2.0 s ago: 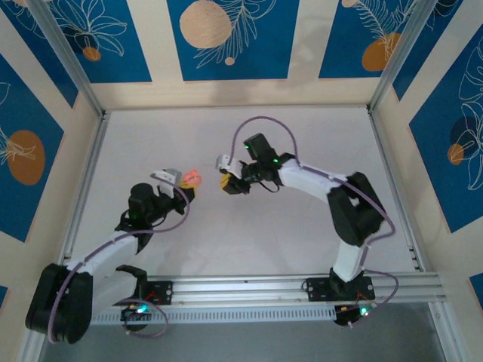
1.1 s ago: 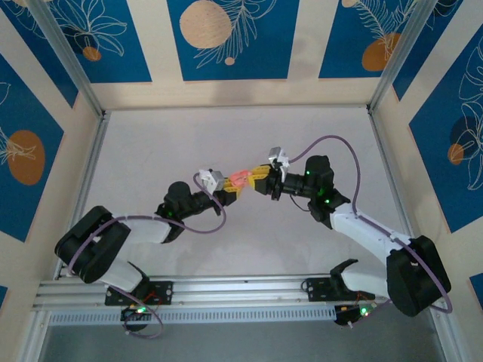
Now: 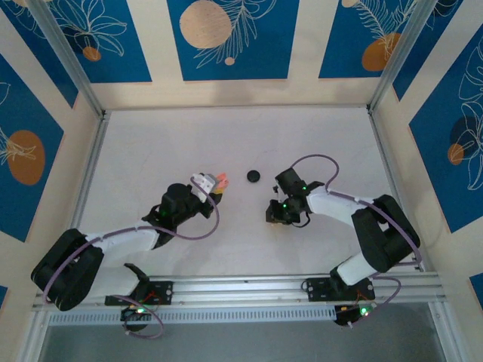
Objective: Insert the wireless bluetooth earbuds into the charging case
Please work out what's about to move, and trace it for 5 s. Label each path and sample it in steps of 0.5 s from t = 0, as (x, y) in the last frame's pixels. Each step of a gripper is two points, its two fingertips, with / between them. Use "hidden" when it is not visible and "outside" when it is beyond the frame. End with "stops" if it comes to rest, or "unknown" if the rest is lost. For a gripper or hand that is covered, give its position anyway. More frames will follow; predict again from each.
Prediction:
pink earbud: (272, 224) (271, 224) (271, 224) (271, 225) (271, 225) (277, 224) (282, 222) (287, 220) stops
robot's right gripper: (269, 220)/(274, 220) (269, 215)/(279, 215) (265, 222)/(273, 223) (266, 225)/(273, 227) (271, 225)/(278, 227) (278, 227)/(280, 227) (287, 224)/(292, 227) (287, 213)/(296, 216) (283, 217)/(291, 218) (285, 220)/(291, 221) (283, 212)/(287, 212)

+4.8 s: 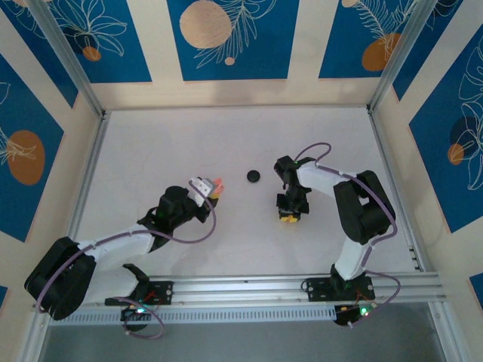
pink charging case: (216, 186) (231, 195) (244, 192) (244, 189) stops
pink earbud: (288, 221) hidden (257, 178) (248, 182) (244, 182) (244, 182) (243, 182) (243, 182) (243, 182) (241, 184) (239, 186)
robot's left gripper: (213, 191)/(217, 194) (229, 199)/(231, 202) (243, 196)/(245, 199) stops
robot's right gripper: (286, 220)/(290, 220) (278, 191)/(282, 191) (258, 177)/(260, 174) (247, 182)/(249, 179) (244, 183)/(246, 180) (242, 184)/(244, 181) (242, 185)/(244, 182) (243, 184)/(244, 180) (242, 185)/(244, 182) (241, 188)/(242, 185) (239, 190)/(240, 187)

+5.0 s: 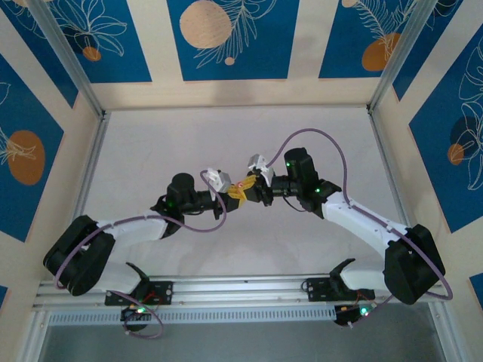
pink charging case: (241, 189) (241, 188) (241, 187) (242, 187) (243, 189) (246, 192) (246, 193) (248, 190) (247, 197) (246, 204) (245, 209)
robot's left gripper: (244, 193)/(246, 196) (244, 193)/(245, 196) (243, 192)/(245, 196) (243, 192)/(244, 196) (241, 193)/(242, 197) (244, 196)/(245, 200) (245, 195)/(245, 200) (246, 192)/(248, 195) (241, 208)/(246, 209) (204, 198)/(224, 199) (143, 175)/(171, 175)
robot's right gripper: (239, 190)/(240, 187) (238, 192)/(240, 186) (238, 195)/(241, 185) (241, 192)/(246, 180) (248, 187)/(253, 180) (251, 183)/(259, 176) (248, 190)/(250, 183) (262, 185)/(265, 180) (270, 185)/(276, 184) (281, 181)/(293, 182) (310, 181)/(334, 181)

